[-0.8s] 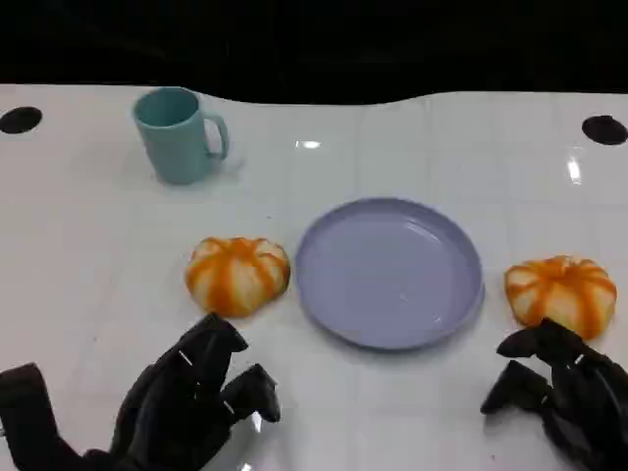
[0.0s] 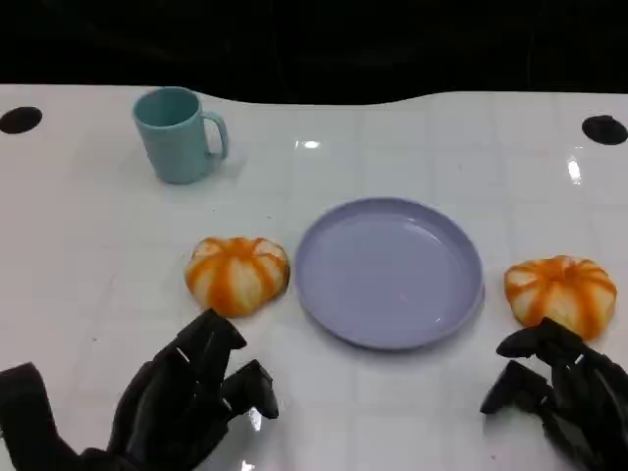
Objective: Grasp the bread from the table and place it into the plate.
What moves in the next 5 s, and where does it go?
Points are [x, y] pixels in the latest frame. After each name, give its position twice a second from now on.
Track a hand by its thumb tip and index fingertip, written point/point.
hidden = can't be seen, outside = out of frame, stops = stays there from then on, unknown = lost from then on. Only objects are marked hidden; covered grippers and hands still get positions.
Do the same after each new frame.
round orange-striped bread: [237, 276] [237, 276] [237, 276] [237, 276] [237, 276] [237, 276] [240, 276] [242, 275] [240, 272] [239, 259] [252, 216]
left robot hand: [274, 415]/[244, 344] [269, 366]/[262, 286] [257, 337]/[271, 242] [237, 332]/[268, 222] [227, 320]/[269, 212] [217, 312]/[268, 211] [224, 312]/[271, 233] [230, 312]/[273, 242] [231, 309]/[269, 248] [232, 297]/[265, 243] [247, 259]/[274, 202]

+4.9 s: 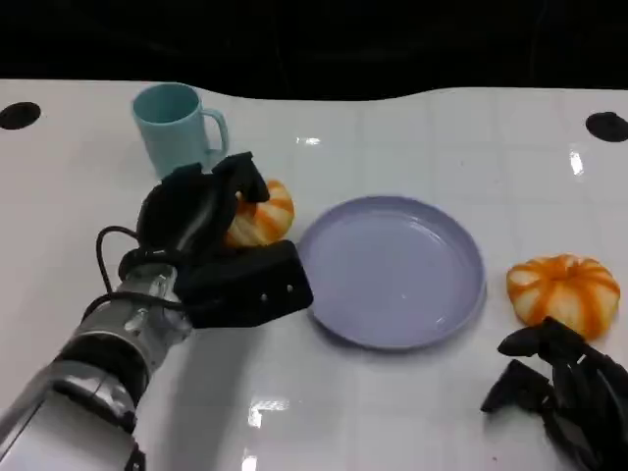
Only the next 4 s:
round orange-striped bread: [242, 214] [289, 223] [337, 233] [384, 242] [378, 264] [373, 285] [370, 297] stops
left robot hand: [238, 258]/[264, 200] [279, 264]/[313, 211] [320, 269]/[361, 221] [361, 275]/[410, 232] [362, 250]/[405, 194] [363, 225]/[400, 157] [351, 241]/[373, 166] [320, 319]/[311, 244] [289, 397]/[249, 323]

